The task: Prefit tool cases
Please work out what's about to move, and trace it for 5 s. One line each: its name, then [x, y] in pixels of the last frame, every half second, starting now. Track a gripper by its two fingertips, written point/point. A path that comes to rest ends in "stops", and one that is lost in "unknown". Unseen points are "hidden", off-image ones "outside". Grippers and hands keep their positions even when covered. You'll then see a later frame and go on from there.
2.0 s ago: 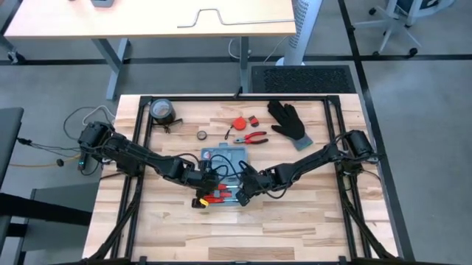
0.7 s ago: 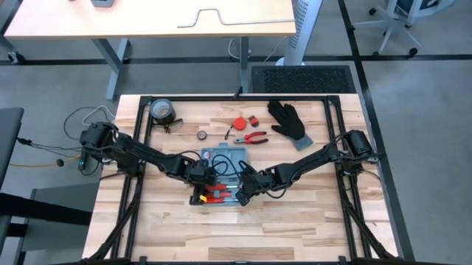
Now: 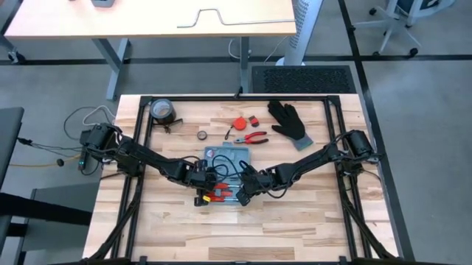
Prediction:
blue plastic tool case: [226, 175] [223, 174] [223, 175] [223, 175] [223, 175] [223, 170] [223, 165] [224, 165] [234, 168] [236, 169] [237, 171]
hammer with red handle: [226, 185] [224, 185] [225, 185] [225, 185] [226, 185] [225, 180] [223, 175] [224, 175] [230, 177] [232, 179] [233, 181]
left gripper: [211, 189]/[212, 182] [209, 190]/[209, 183] [208, 191]/[209, 184] [210, 191]/[211, 185] [213, 191]/[213, 184] [214, 185]/[214, 179] [215, 180]/[215, 173] [215, 180]/[215, 173] [218, 178]/[219, 172] [220, 180]/[221, 173] [221, 181]/[222, 174]
right gripper: [240, 185]/[239, 179] [242, 183]/[240, 177] [243, 183]/[241, 176] [243, 183]/[241, 176] [243, 183]/[241, 176] [242, 179]/[240, 173] [240, 176]/[239, 169] [235, 177]/[234, 171] [236, 183]/[235, 176] stops

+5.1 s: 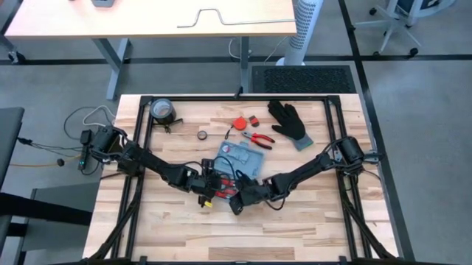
blue plastic tool case: [237, 172] [238, 172] [242, 173] [245, 174] [246, 174] [247, 175] [248, 176] stops
hammer with red handle: [233, 181] [235, 182] [239, 183] [242, 184] [241, 184] [242, 184] [243, 185] [245, 186] [247, 184] stops
left gripper: [221, 181]/[222, 174] [222, 181]/[223, 174] [226, 183]/[227, 176] [229, 184]/[231, 177] [230, 182]/[232, 176] [231, 182]/[233, 176] stops
right gripper: [236, 186]/[235, 180] [236, 185]/[235, 178] [238, 185]/[236, 179] [240, 187]/[238, 181] [240, 188]/[239, 181] [241, 189]/[240, 182] [243, 190]/[242, 183] [245, 191]/[244, 185] [250, 191]/[249, 185] [250, 188]/[252, 182] [257, 187]/[256, 181]

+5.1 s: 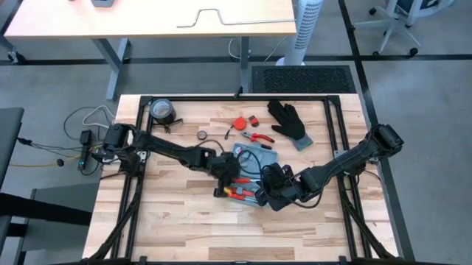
hammer with red handle: [249, 180] [249, 180] [249, 182] [239, 174] [219, 152] [195, 141] [193, 149] [195, 153] [196, 157] stops
small black tape roll: [202, 135] [202, 135] [202, 135] [202, 135] [200, 135] [192, 135] [187, 134] stops
left gripper: [234, 182]/[235, 177] [237, 181]/[238, 177] [238, 183]/[239, 179] [230, 176]/[231, 172] [211, 158]/[212, 153] [188, 146]/[188, 142] [185, 154]/[185, 149] [187, 158]/[186, 152] [191, 166]/[190, 155] [201, 171]/[200, 159] [214, 180]/[213, 167]
right gripper: [258, 187]/[257, 180] [260, 187]/[259, 180] [262, 187]/[261, 180] [264, 187]/[263, 179] [265, 185]/[264, 177] [265, 185]/[264, 177] [265, 185]/[264, 177] [265, 185]/[264, 177] [264, 185]/[263, 177] [264, 187]/[265, 173] [265, 191]/[268, 170]

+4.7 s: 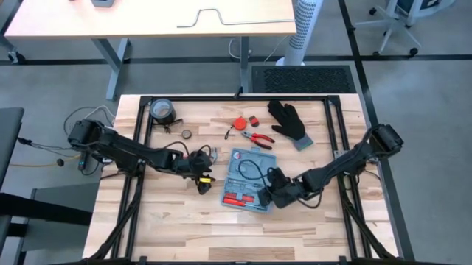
left gripper: [205, 172]/[204, 160] [220, 185]/[219, 172] [223, 190]/[219, 173] [225, 194]/[220, 175] [226, 196]/[220, 175] [227, 195]/[220, 175] [227, 195]/[220, 174] [227, 194]/[220, 174] [228, 193]/[220, 174] [225, 191]/[222, 174] [222, 190]/[223, 175]
right gripper: [265, 188]/[267, 171] [265, 193]/[268, 170] [264, 190]/[271, 163] [262, 187]/[273, 156] [260, 186]/[271, 154] [256, 188]/[268, 153] [260, 187]/[269, 152] [256, 189]/[267, 153] [249, 192]/[263, 154] stops

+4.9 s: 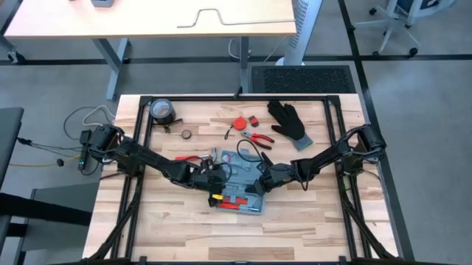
blue plastic tool case: [242, 182] [241, 184] [240, 187] [238, 187] [235, 186] [232, 185] [234, 187] [237, 188] [241, 188] [245, 189] [247, 191]
left gripper: [223, 190]/[223, 175] [222, 190]/[223, 176] [220, 191]/[223, 176] [218, 191]/[221, 176] [215, 191]/[218, 177] [212, 191]/[214, 178] [217, 192]/[219, 180] [222, 194]/[224, 181] [223, 192]/[226, 180] [225, 192]/[227, 179] [227, 193]/[230, 180]
right gripper: [246, 191]/[263, 153] [249, 194]/[262, 156] [252, 198]/[261, 160] [253, 198]/[261, 160] [252, 195]/[262, 158] [251, 192]/[262, 155] [254, 185]/[264, 152] [257, 179]/[267, 149] [265, 179]/[269, 150] [265, 183]/[267, 155] [258, 193]/[260, 164]

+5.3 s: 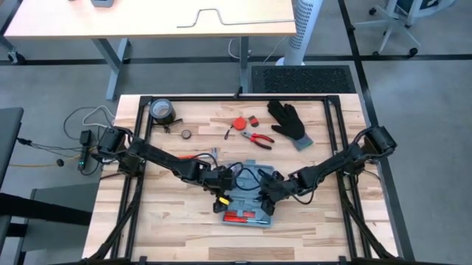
blue plastic tool case: [248, 194] [246, 193] [244, 189] [243, 181] [244, 178] [244, 177] [245, 177] [246, 177] [248, 178] stops
left gripper: [229, 195]/[232, 182] [232, 197]/[235, 183] [237, 203]/[240, 191] [242, 201]/[245, 190] [245, 199]/[247, 188] [246, 197]/[249, 187] [247, 196]/[249, 187] [246, 195]/[249, 186] [244, 193]/[246, 184] [239, 192]/[242, 182] [237, 196]/[239, 186]

